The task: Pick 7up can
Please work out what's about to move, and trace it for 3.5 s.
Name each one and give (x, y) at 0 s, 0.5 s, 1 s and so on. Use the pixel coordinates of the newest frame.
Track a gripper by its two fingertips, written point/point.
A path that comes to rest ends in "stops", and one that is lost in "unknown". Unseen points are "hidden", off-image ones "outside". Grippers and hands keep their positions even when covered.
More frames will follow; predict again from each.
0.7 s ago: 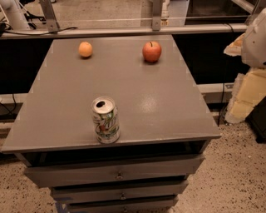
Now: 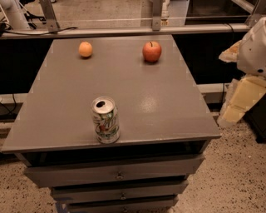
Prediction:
7up can: (106, 120) (106, 120) (106, 120) (106, 120) (103, 121) (104, 115) (111, 98) (119, 80)
robot gripper: (221, 124)/(220, 57) (183, 134)/(188, 75) (146, 140)/(158, 85) (112, 144)/(131, 90) (91, 146)/(112, 95) (83, 137)/(103, 94) (94, 111)/(110, 78) (104, 85)/(116, 61)

